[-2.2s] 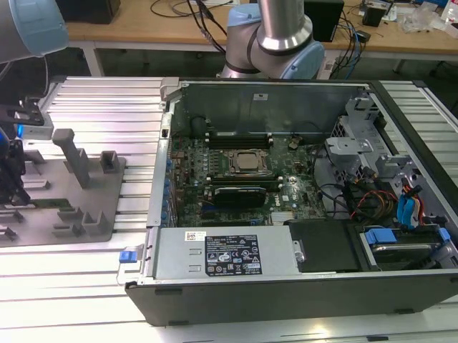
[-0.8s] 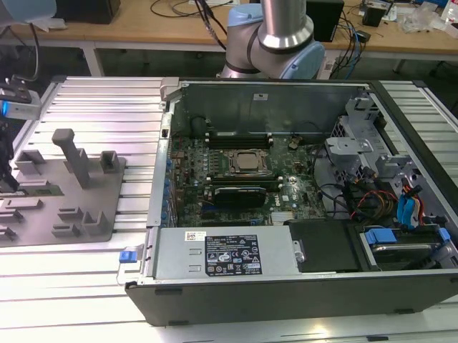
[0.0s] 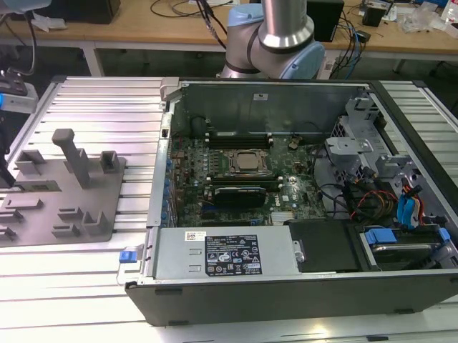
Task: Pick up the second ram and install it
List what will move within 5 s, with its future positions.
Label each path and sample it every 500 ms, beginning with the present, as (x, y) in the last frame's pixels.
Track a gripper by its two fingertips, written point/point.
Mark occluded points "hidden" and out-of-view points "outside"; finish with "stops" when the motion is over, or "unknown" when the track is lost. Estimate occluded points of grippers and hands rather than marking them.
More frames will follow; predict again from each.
green RAM stick: (26, 186) (24, 180) (23, 173) (21, 166) (20, 159) (17, 149) (14, 138) (11, 127) (8, 116) (6, 109) (6, 106)
gripper: (7, 193)/(7, 193) (3, 188)/(3, 188) (1, 187)/(1, 187) outside outside outside outside outside outside outside outside

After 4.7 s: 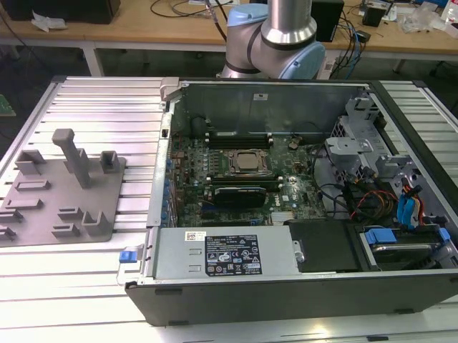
green RAM stick: (5, 106) (6, 106) (8, 106) (11, 105) (15, 105) (19, 105) (23, 105) (28, 105) (33, 105) (39, 105) (44, 105)
gripper: outside outside outside outside outside outside outside outside (4, 116)/(4, 116) (18, 116)/(18, 116) (30, 116)/(30, 116)

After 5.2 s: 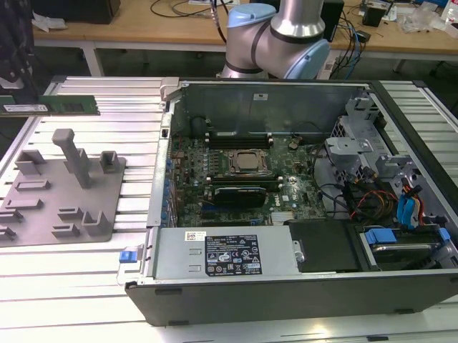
green RAM stick: (47, 105) (56, 106) (74, 106) (85, 106) (96, 106) (108, 106) (120, 106) (132, 106) (147, 106) (158, 106) (168, 107)
gripper: (36, 116)/(36, 116) (51, 116)/(51, 116) (71, 116)/(71, 116) (80, 116)/(80, 116) (93, 117)/(93, 117) (108, 117)/(108, 117) (118, 117)/(118, 117) (128, 117)/(128, 117) (138, 117)/(138, 117) (152, 117)/(152, 117) (161, 118)/(161, 118)

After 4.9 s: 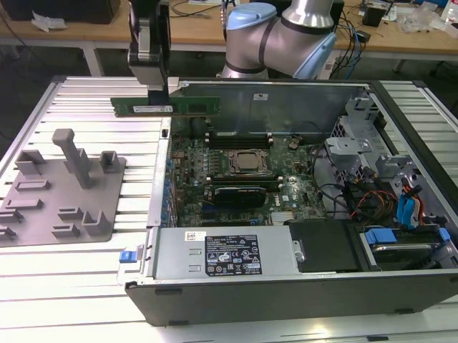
green RAM stick: (166, 106) (176, 107) (184, 107) (198, 111) (211, 114) (224, 118) (237, 122) (246, 125) (248, 126) (248, 127) (248, 132)
gripper: (159, 118)/(159, 118) (168, 118)/(168, 118) (176, 118)/(176, 118) (190, 120)/(190, 120) (204, 126)/(204, 126) (213, 128)/(213, 128) (230, 133)/(230, 133) (239, 135)/(239, 135) (239, 133)/(239, 133) (239, 135)/(239, 135) (239, 137)/(239, 137)

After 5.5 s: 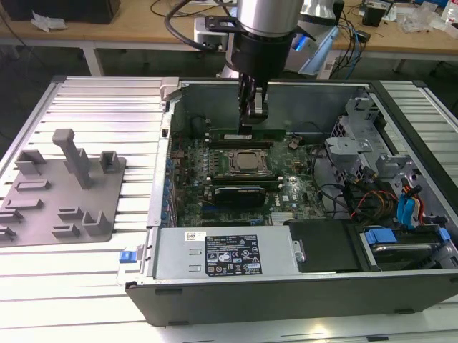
green RAM stick: (248, 136) (248, 140) (248, 143) (248, 146) (248, 146) (248, 146) (248, 148) (248, 153) (247, 159) (247, 161) (247, 163)
gripper: (239, 142)/(239, 142) (240, 148)/(240, 148) (240, 151)/(240, 151) (240, 153)/(240, 153) (240, 153)/(240, 153) (240, 153)/(240, 153) (239, 155)/(239, 155) (239, 162)/(239, 162) (238, 166)/(238, 166) stops

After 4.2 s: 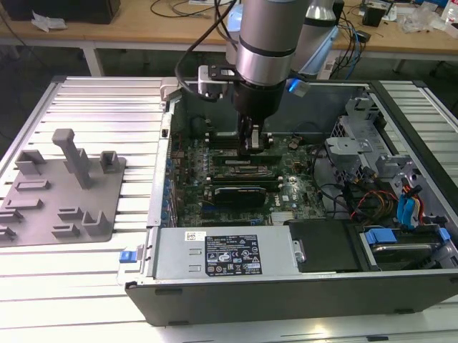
green RAM stick: (247, 161) (247, 162) (246, 163) (246, 164) (246, 165) (246, 166) (246, 166) (246, 167) (246, 170) (246, 172) (245, 174)
gripper: (238, 167)/(238, 167) (238, 168)/(238, 168) (238, 169)/(238, 169) (237, 170)/(237, 170) (237, 171)/(237, 171) (237, 172)/(237, 172) (237, 172)/(237, 172) (237, 174)/(237, 174) (237, 176)/(237, 176) stops

